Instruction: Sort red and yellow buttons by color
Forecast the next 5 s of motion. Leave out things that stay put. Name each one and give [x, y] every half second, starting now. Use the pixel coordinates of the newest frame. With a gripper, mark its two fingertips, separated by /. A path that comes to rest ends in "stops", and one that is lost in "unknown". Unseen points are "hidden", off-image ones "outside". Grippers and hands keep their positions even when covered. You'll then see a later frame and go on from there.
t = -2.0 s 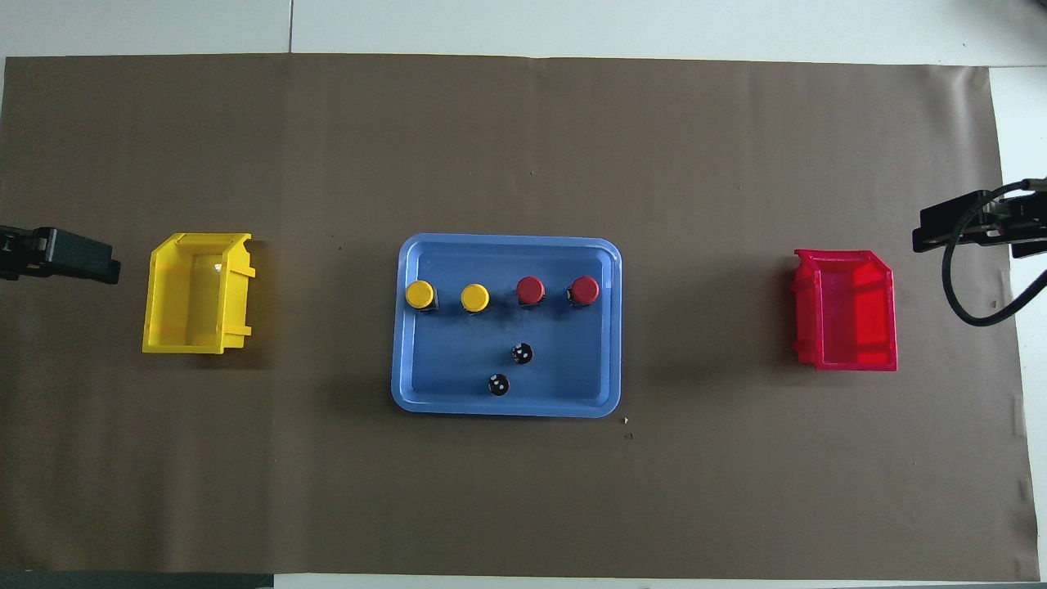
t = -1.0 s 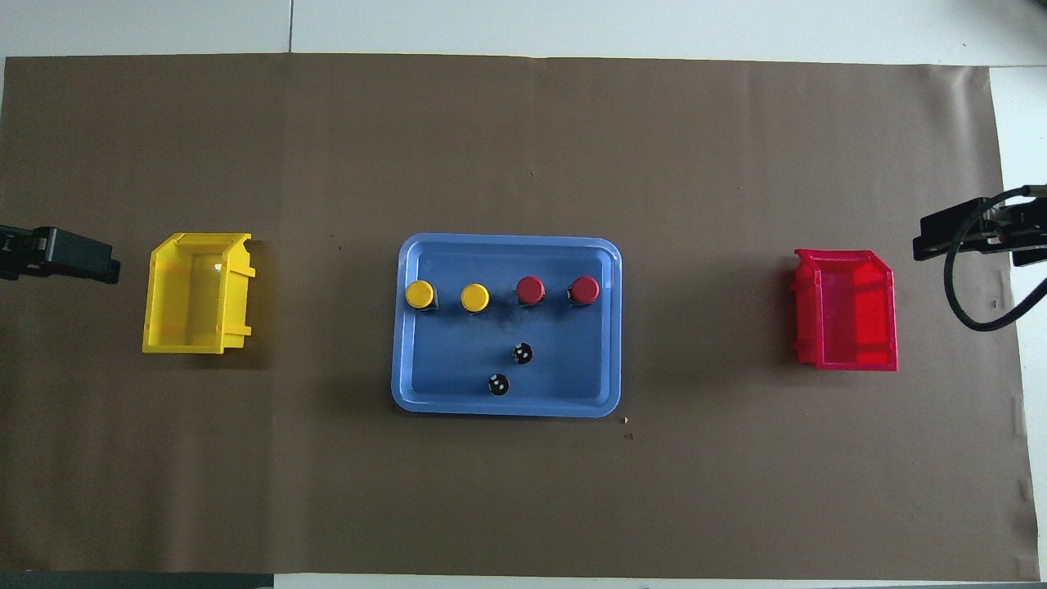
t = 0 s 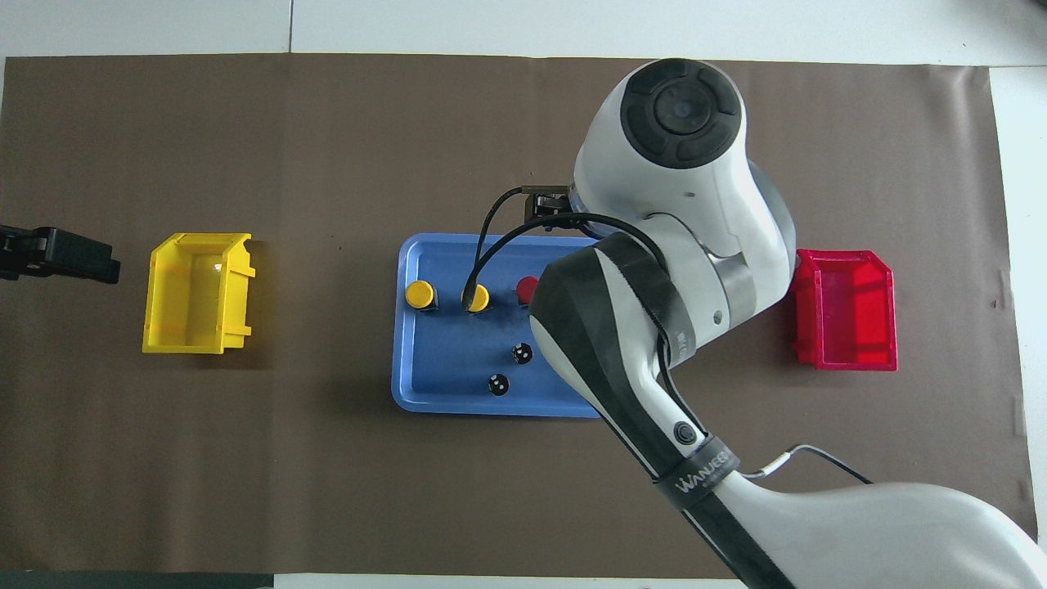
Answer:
red button: hidden hidden hidden hidden [649, 271] [798, 286] [851, 299] [846, 319] stops
yellow button: [420, 296] [420, 296] [420, 296] [420, 296] [420, 296] [420, 296] [420, 296] [420, 296] [416, 295] [349, 277] [126, 244]
robot's left gripper: [107, 271]/[13, 269] [108, 271]/[13, 269] [109, 260]/[14, 259] [123, 251]/[30, 252] [256, 237]/[175, 244] [430, 266]/[368, 273] [444, 287]/[386, 292] [446, 289]/[392, 294] [434, 290]/[408, 294] [367, 268]/[335, 272] [129, 236]/[96, 236]
robot's right gripper: [625, 227]/[553, 222] [620, 262]/[557, 259] [610, 282]/[559, 281] [597, 289]/[571, 288] [719, 242]/[688, 246] [940, 273]/[910, 280] [870, 289]/[843, 296] [862, 312]/[836, 317] [882, 307]/[833, 318] [919, 245]/[848, 265] [648, 236]/[573, 233]

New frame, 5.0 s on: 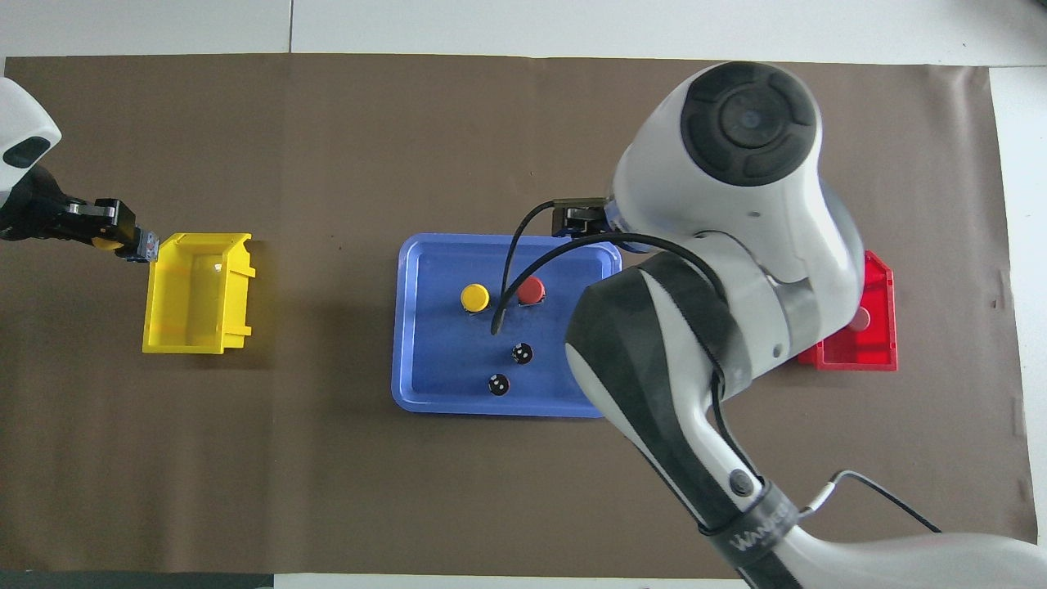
red button: [530, 291] [530, 291] hidden hidden hidden [865, 249] [857, 263] [845, 283] stops
yellow button: [126, 244] [165, 286] [189, 311] [191, 313] [191, 313] hidden [191, 313] stops
yellow button: [474, 298] [474, 298] [474, 298] [474, 298] [474, 298] [474, 298] [474, 298] hidden [474, 298] [321, 247] [206, 234]
robot's left gripper: [130, 236]/[97, 236] [168, 277]/[139, 276] [194, 311]/[167, 310] [199, 304]/[156, 302] [119, 261]/[33, 251] [259, 221]/[180, 220] [461, 256]/[398, 263] [502, 291]/[441, 296] [481, 291]/[455, 294] [328, 231]/[298, 235] [178, 217]/[147, 216]
robot's right gripper: [652, 235]/[576, 233] [562, 261]/[500, 259] [562, 280]/[510, 278] [554, 287]/[516, 286] [614, 242]/[586, 243] [899, 217]/[868, 224] [891, 249]/[863, 255] [872, 271]/[845, 277] [865, 277]/[835, 284] [968, 240]/[893, 257] outside/[1003, 243]

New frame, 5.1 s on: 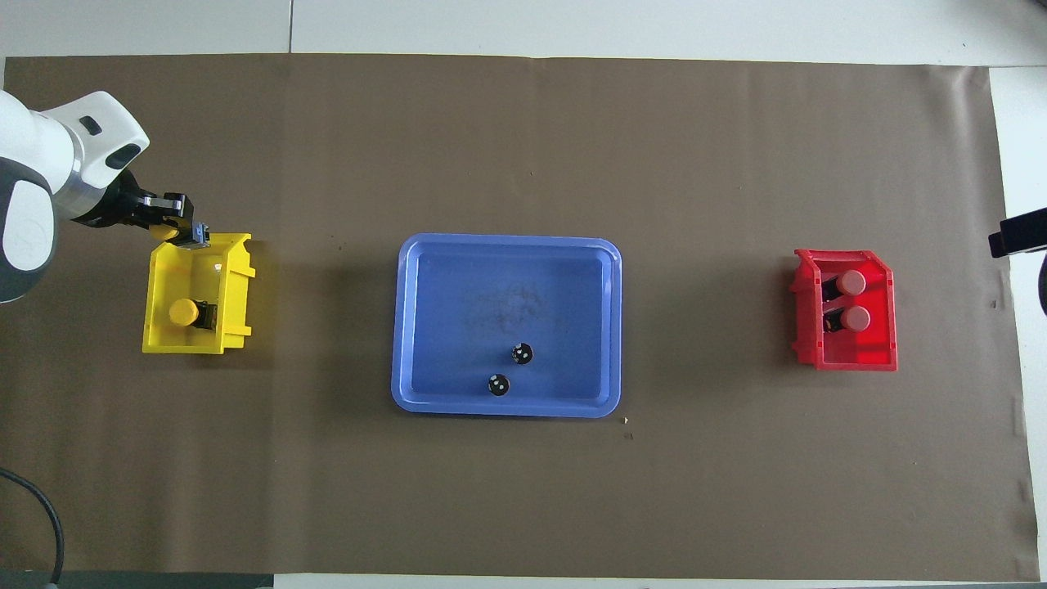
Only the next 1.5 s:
yellow button: [180, 234] [192, 251] [196, 268] [196, 272]
robot's left gripper: [182, 223]/[152, 221] [191, 243]/[163, 241] [207, 263]/[167, 260] [161, 228]/[88, 221]

